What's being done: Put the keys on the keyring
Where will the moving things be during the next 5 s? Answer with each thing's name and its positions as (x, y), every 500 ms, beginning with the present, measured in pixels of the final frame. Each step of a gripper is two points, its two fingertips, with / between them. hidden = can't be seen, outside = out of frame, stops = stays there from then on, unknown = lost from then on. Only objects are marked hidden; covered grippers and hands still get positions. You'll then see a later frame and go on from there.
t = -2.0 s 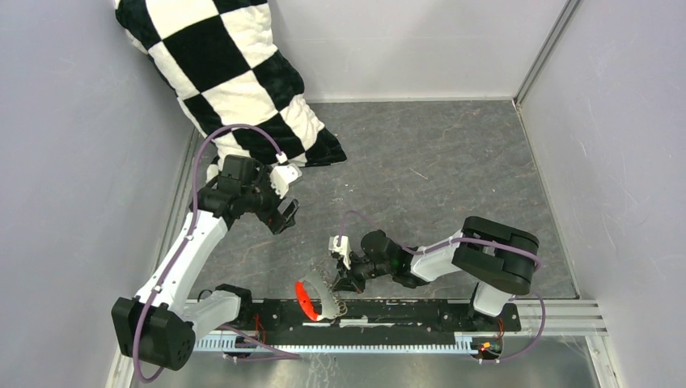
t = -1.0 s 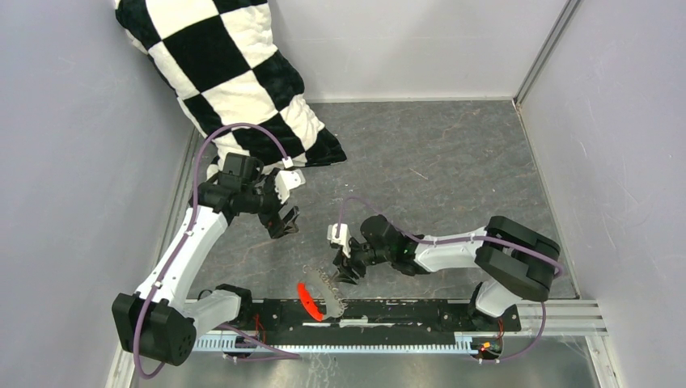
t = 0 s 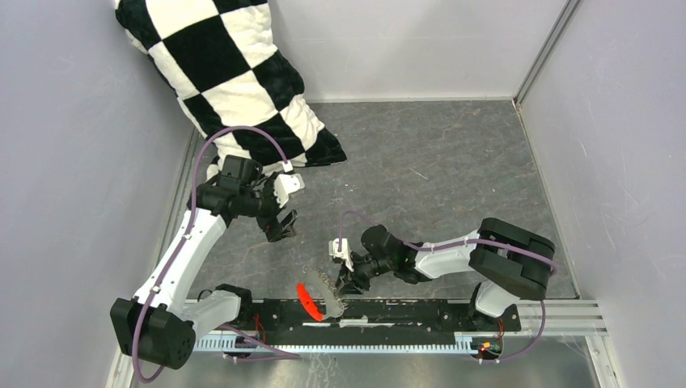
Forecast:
metal keyring with red handle: (319, 296) (318, 293) (318, 282) (318, 267) (310, 267) (302, 273) (304, 272) (302, 274) (305, 279) (311, 296) (317, 298)
robot's left gripper: (284, 207)/(295, 232) (285, 209)/(295, 234) (296, 219)/(300, 249) (303, 233)/(301, 267) (302, 247)/(302, 259) (298, 236)/(299, 261) (302, 244)/(300, 269) (300, 255)/(299, 267) (300, 255)/(300, 255) (303, 248)/(303, 248) (304, 233)/(305, 241)
robot's right gripper: (336, 293)/(336, 286) (335, 289)/(335, 289) (323, 262)/(323, 262) (320, 248)/(320, 248) (309, 250)/(309, 250) (305, 256)/(305, 256) (304, 261)/(304, 261) (302, 263)/(302, 263) (302, 265)/(302, 265) (308, 273)/(307, 267) (332, 264)/(334, 250)

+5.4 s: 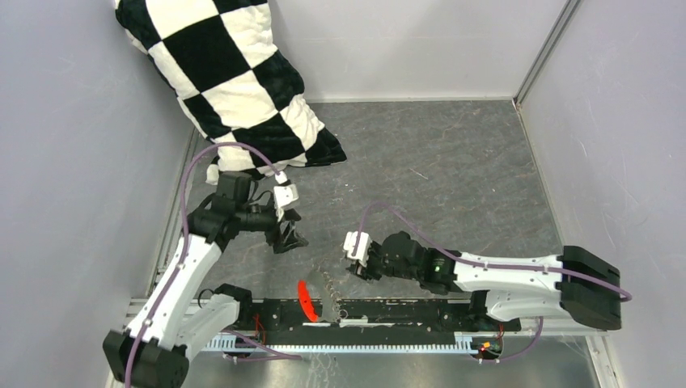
metal keyring with red handle: (320, 299) (320, 299) (320, 299) (319, 294) (323, 269) (316, 250) (296, 263) (287, 278) (298, 262) (294, 267) (305, 258)
robot's left gripper: (301, 219)/(307, 242) (276, 198)/(292, 222) (263, 189)/(283, 212) (264, 189)/(284, 212) (283, 215)/(290, 242) (293, 232)/(292, 262) (295, 230)/(296, 254) (295, 246)/(295, 246) (298, 243)/(298, 243) (303, 234)/(303, 234) (303, 235)/(303, 235)
robot's right gripper: (347, 267)/(351, 252) (311, 266)/(315, 253) (314, 269)/(318, 259) (312, 265)/(312, 265) (316, 244)/(316, 244) (310, 250)/(310, 250) (297, 251)/(297, 251) (295, 246)/(295, 246) (293, 248)/(293, 242) (318, 244)/(321, 227) (308, 244)/(309, 233)

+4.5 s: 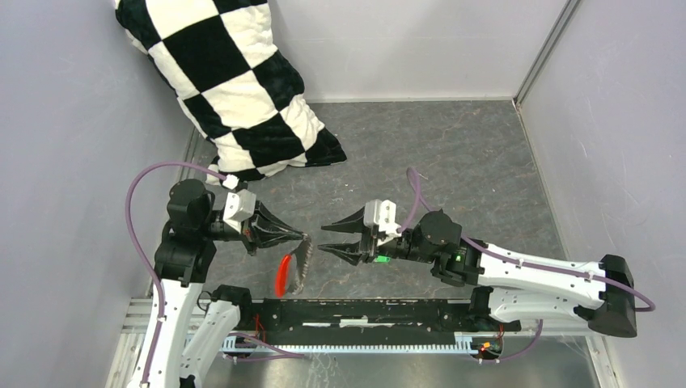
metal keyring with red handle: (294, 268) (306, 257) (312, 253) (317, 251) (307, 263) (303, 268) (309, 265) (308, 263) (300, 261) (302, 258) (306, 255)
robot's right gripper: (318, 244)/(321, 227) (308, 244)/(309, 234) (304, 239)/(304, 239) (312, 238)/(312, 238) (310, 241)/(310, 241) (309, 246)/(309, 246) (305, 244)/(305, 244) (331, 253)/(334, 232) (321, 250)/(323, 229) (341, 235)/(350, 212) (373, 235)/(397, 216)

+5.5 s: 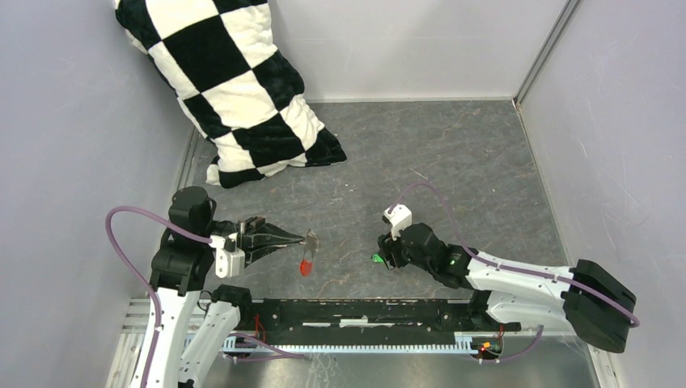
key with green tag: (381, 258) hidden hidden hidden hidden hidden (358, 247) (349, 247) (340, 248) (331, 249) (322, 249)
robot's right gripper: (379, 252)/(393, 241) (370, 265)/(381, 256) (370, 260)/(378, 254) (372, 259)/(377, 255) (375, 258)/(377, 256) (375, 255)/(375, 255) (360, 240)/(360, 240) (336, 244)/(336, 244) (326, 245)/(326, 245) (319, 246)/(319, 246) (317, 248)/(317, 248)

